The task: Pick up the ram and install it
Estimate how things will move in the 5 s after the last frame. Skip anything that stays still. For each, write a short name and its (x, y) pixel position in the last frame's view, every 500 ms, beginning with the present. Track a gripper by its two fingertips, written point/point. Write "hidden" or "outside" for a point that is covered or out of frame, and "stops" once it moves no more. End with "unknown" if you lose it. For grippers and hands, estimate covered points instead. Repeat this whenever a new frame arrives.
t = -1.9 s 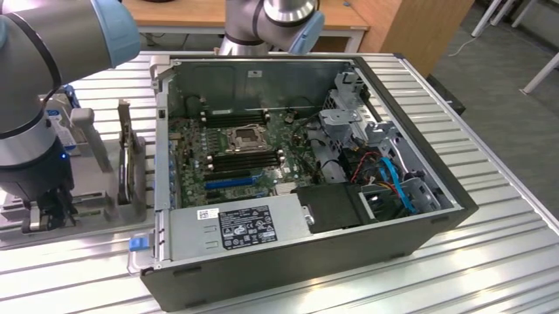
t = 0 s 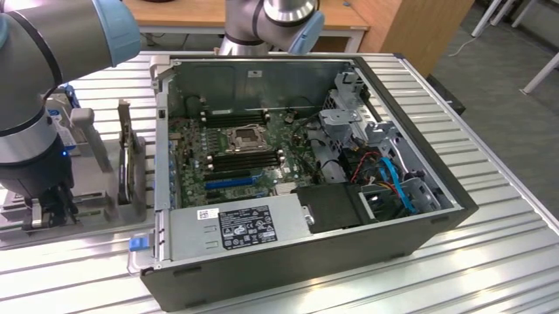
green RAM stick: (52, 222) (52, 222) (52, 222) (52, 222) (52, 222) (52, 222) (52, 222) (52, 222) (51, 220) (46, 215) (40, 208)
black two-finger gripper: (71, 222)/(74, 213) (71, 222)/(74, 213) (71, 221)/(74, 213) (71, 221)/(74, 214) (72, 220)/(73, 214) (72, 220)/(73, 214) (72, 219)/(73, 215) (72, 219)/(73, 215) (70, 217)/(71, 214) (65, 212)/(66, 208) (58, 205)/(60, 202)

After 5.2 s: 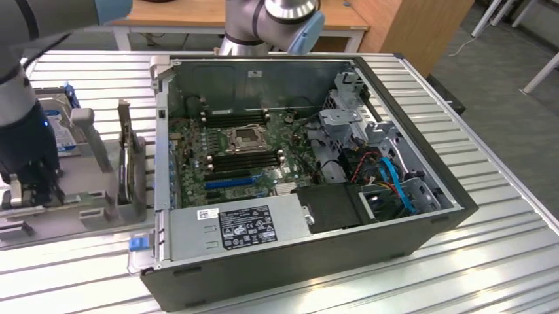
green RAM stick: (37, 205) (29, 197) (22, 188) (13, 178) (7, 166) (3, 155) (1, 146) (8, 144) (15, 142) (21, 139) (28, 137)
black two-finger gripper: (55, 202)/(57, 199) (48, 194)/(50, 191) (41, 185)/(42, 182) (31, 174)/(33, 171) (23, 164)/(24, 161) (15, 154)/(17, 150) (11, 144)/(13, 141) (19, 142)/(22, 138) (28, 139)/(31, 135) (37, 136)/(39, 133) (46, 133)/(48, 130)

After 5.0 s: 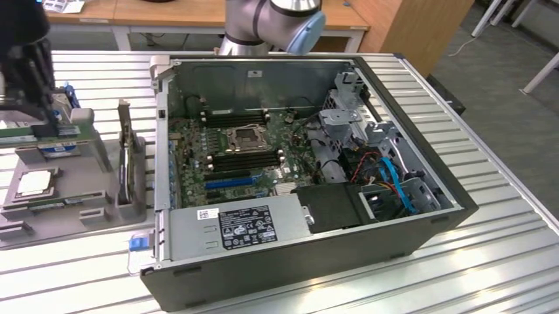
green RAM stick: (28, 137) (46, 135) (64, 133) (82, 130) (103, 129) (119, 127) (130, 126) (136, 125) (145, 124) (157, 123) (173, 122)
black two-finger gripper: (46, 133)/(48, 130) (66, 131)/(68, 128) (86, 129)/(87, 126) (106, 127)/(107, 124) (125, 126)/(126, 122) (141, 124)/(142, 121) (154, 123)/(154, 120) (158, 123)/(158, 120) (167, 123)/(167, 119) (179, 121)/(179, 118) (196, 120)/(196, 117)

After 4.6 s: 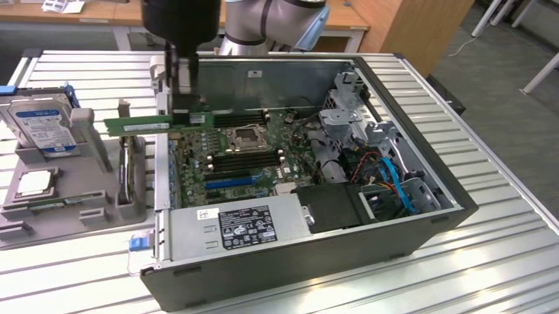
green RAM stick: (160, 123) (177, 122) (194, 121) (210, 120) (222, 119) (235, 119) (245, 119) (247, 120) (246, 114) (244, 108) (244, 101)
black two-finger gripper: (182, 121)/(182, 118) (200, 120)/(199, 116) (216, 119)/(215, 115) (230, 118)/(229, 114) (242, 117)/(241, 114) (256, 116)/(255, 113) (266, 116)/(265, 113) (268, 116)/(267, 113) (266, 111)/(266, 107) (264, 104)/(264, 101) (263, 98)/(263, 94)

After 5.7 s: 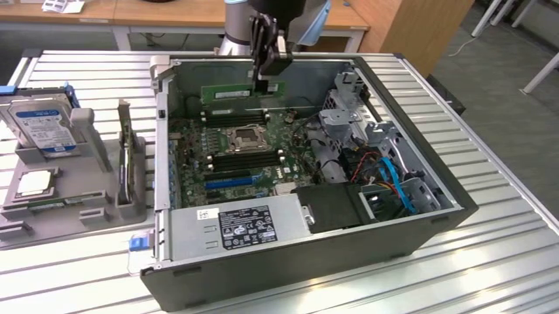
green RAM stick: (243, 92) (244, 89) (244, 89) (244, 89) (244, 88) (243, 87) (243, 87) (242, 90) (242, 94) (243, 100) (244, 107)
black two-finger gripper: (262, 89)/(261, 85) (262, 86)/(261, 82) (261, 85)/(260, 82) (261, 85)/(260, 82) (261, 85)/(260, 82) (261, 84)/(260, 81) (260, 85)/(259, 82) (260, 88)/(259, 85) (260, 92)/(259, 89) (260, 99)/(259, 95) (261, 105)/(260, 102)

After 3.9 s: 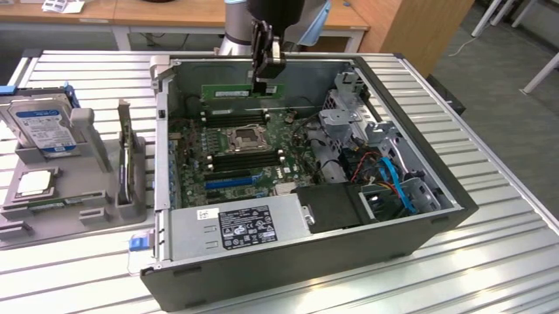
green RAM stick: (242, 92) (243, 99) (244, 106) (245, 112) (245, 119) (245, 124) (245, 129) (246, 134) (246, 138) (246, 142) (246, 145)
black two-finger gripper: (259, 91)/(259, 87) (260, 97)/(259, 94) (261, 104)/(260, 101) (262, 111)/(261, 107) (262, 117)/(261, 114) (262, 122)/(262, 119) (263, 128)/(262, 124) (263, 132)/(262, 129) (263, 136)/(262, 133) (263, 140)/(262, 136) (263, 143)/(262, 140)

